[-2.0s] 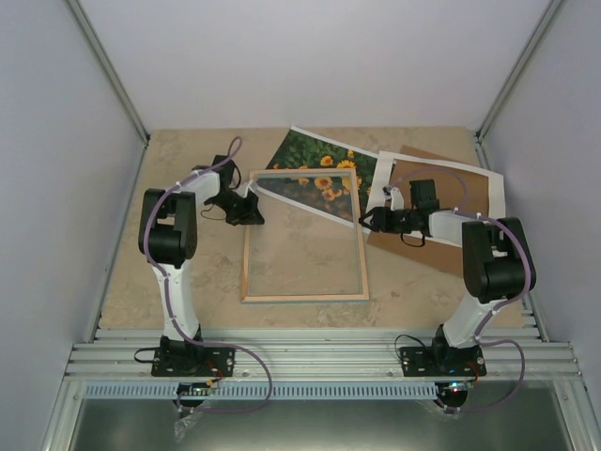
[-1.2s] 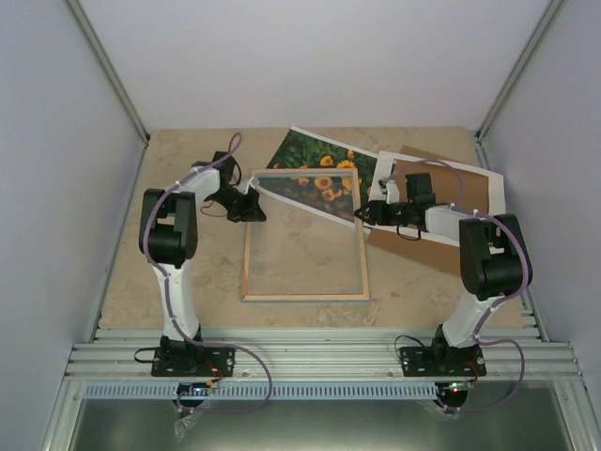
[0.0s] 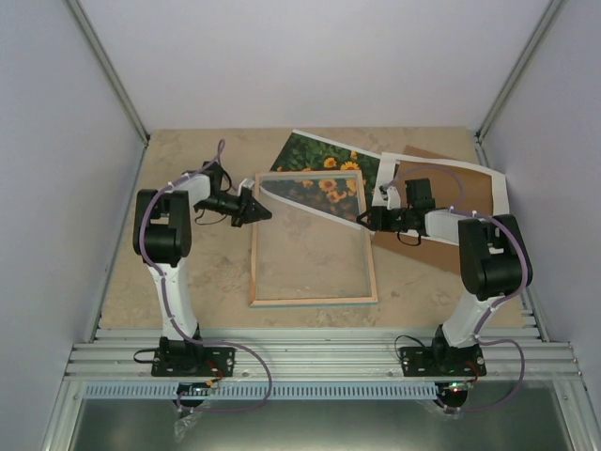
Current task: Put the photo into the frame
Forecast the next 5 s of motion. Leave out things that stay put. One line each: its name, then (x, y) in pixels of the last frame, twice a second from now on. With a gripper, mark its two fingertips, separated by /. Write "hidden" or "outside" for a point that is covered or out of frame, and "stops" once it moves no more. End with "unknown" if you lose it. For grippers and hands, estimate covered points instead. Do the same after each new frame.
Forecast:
wooden picture frame: (313, 237) (313, 237) (312, 237) (312, 238) (313, 237) (316, 236) (321, 235) (322, 235) (321, 233) (314, 222) (306, 224)
clear pane: (313, 236) (313, 236) (312, 236) (312, 237) (313, 236) (316, 235) (319, 234) (320, 233) (320, 229) (318, 204) (320, 187)
robot's left gripper: (271, 216)/(271, 216) (268, 221)/(269, 220) (262, 225)/(270, 219) (258, 223)/(271, 218) (257, 222)/(272, 218) (259, 220)/(268, 219) (269, 213)/(272, 211) (272, 210)/(272, 210) (271, 213)/(271, 213) (264, 184)/(265, 184) (269, 158)/(269, 157)
robot's right gripper: (358, 220)/(368, 220) (358, 219)/(368, 221) (358, 219)/(368, 221) (358, 218)/(368, 219) (357, 218)/(367, 219) (357, 217)/(367, 219) (357, 219)/(367, 220) (357, 220)/(366, 221) (357, 220)/(366, 221) (366, 228)/(379, 231) (354, 236)/(363, 241)

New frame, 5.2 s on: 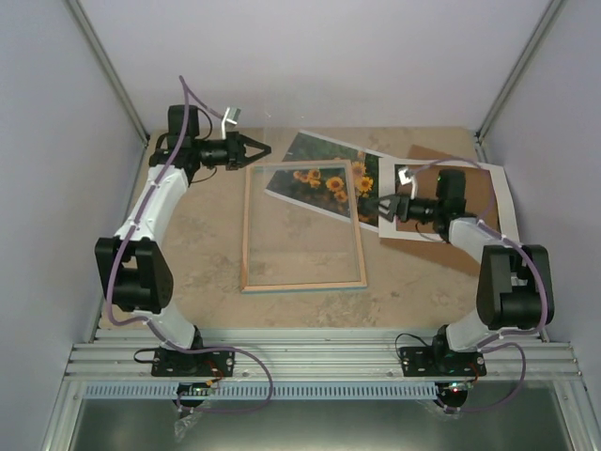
clear pane: (321, 179) (323, 163) (309, 184) (294, 211) (291, 216) (294, 218) stops
robot's left gripper: (270, 150)/(270, 150) (268, 146)/(268, 146) (254, 159)/(254, 159) (229, 197)/(233, 195) (212, 203)/(223, 199) (211, 205)/(224, 200) (211, 205)/(224, 200) (211, 205)/(224, 200) (212, 205)/(224, 200) (221, 214)/(231, 210) (225, 216)/(234, 212)
robot's right gripper: (366, 204)/(375, 202) (363, 186)/(367, 178) (349, 187)/(349, 187) (319, 212)/(319, 213) (320, 215)/(320, 215) (329, 215)/(329, 215) (329, 217)/(330, 217) (331, 219)/(331, 220) (331, 220)/(332, 220) (328, 218)/(328, 218) (320, 213)/(331, 217)

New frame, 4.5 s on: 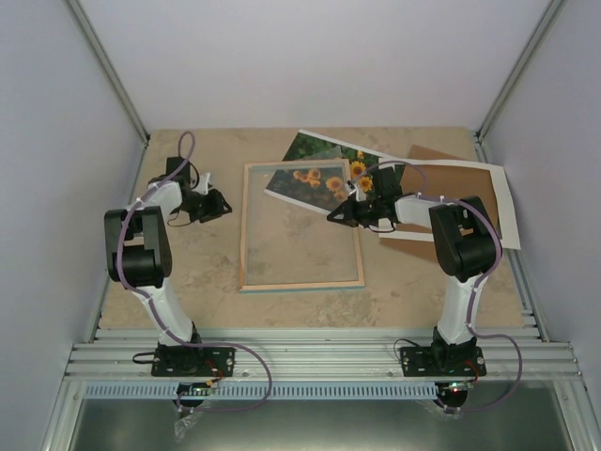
robot's left gripper: (221, 214)/(231, 210) (225, 216)/(234, 212) (225, 216)/(234, 212) (224, 216)/(234, 212) (222, 213)/(232, 210) (219, 200)/(234, 199) (216, 186)/(245, 192) (222, 189)/(250, 197) (222, 187)/(250, 194) (221, 184)/(250, 190) (220, 181)/(249, 187)
robot's right gripper: (328, 218)/(328, 218) (320, 213)/(331, 217) (316, 212)/(338, 216) (320, 214)/(348, 218) (324, 210)/(353, 214) (318, 196)/(343, 188) (371, 188)/(394, 164) (466, 247)/(488, 222) (495, 264)/(509, 240) (497, 263)/(505, 241) (496, 250)/(498, 243)

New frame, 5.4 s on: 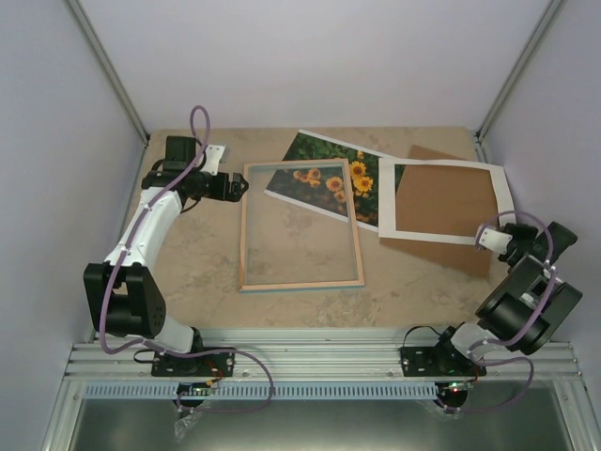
white mat border: (445, 202) (445, 202) (445, 202) (445, 201) (442, 198) (439, 195) (437, 193) (437, 193) (437, 193) (437, 193) (431, 172)
robot's right gripper: (504, 229)/(504, 228) (503, 251)/(509, 230) (500, 254)/(505, 234) (499, 244)/(502, 228) (485, 239)/(485, 239) (501, 218)/(502, 213) (422, 227)/(429, 204) (392, 179)/(404, 174) (385, 162)/(396, 166) (379, 163)/(388, 170) (378, 169)/(379, 169)

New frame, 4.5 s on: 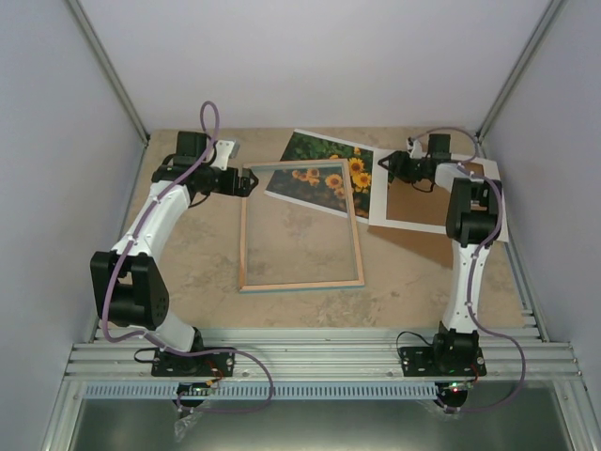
white mat border: (437, 193) (431, 171) (425, 150) (404, 138) (380, 139) (367, 145) (345, 156) (325, 176) (332, 190) (329, 188) (327, 187)
robot's left gripper: (229, 177)/(258, 182) (229, 177)/(258, 182) (233, 156)/(261, 161) (274, 134)/(291, 142) (301, 157)/(308, 162) (313, 162)/(313, 162) (284, 156)/(284, 156) (271, 184)/(271, 184) (266, 190)/(266, 190) (265, 185)/(265, 185) (259, 167)/(266, 182)
robot's right gripper: (379, 163)/(388, 170) (378, 169)/(378, 169) (390, 121)/(390, 121) (344, 118)/(344, 118) (324, 125)/(324, 125) (322, 130)/(322, 130) (331, 167)/(334, 147) (371, 156)/(386, 112) (370, 189)/(376, 154) (364, 192)/(370, 166) (362, 175)/(363, 175)

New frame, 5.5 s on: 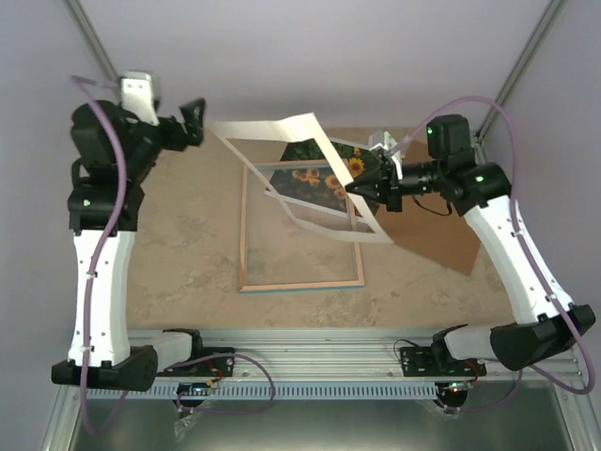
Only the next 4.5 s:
white mat border: (303, 179) (284, 192) (300, 211) (299, 217) (298, 219) (298, 221) stops
robot's left gripper: (160, 97)/(205, 101) (132, 106)/(175, 95) (146, 120)/(185, 110) (154, 126)/(193, 116) (158, 127)/(195, 118) (159, 127)/(197, 118) (160, 129)/(197, 120) (162, 131)/(199, 124) (193, 160)/(226, 160) (205, 182)/(236, 182)
robot's right gripper: (346, 187)/(346, 187) (330, 190)/(330, 190) (340, 191)/(340, 191) (341, 197)/(341, 197) (340, 200)/(340, 200) (339, 201)/(341, 204) (338, 194)/(351, 203) (343, 190)/(358, 191) (352, 190)/(368, 183) (345, 217)/(359, 214)

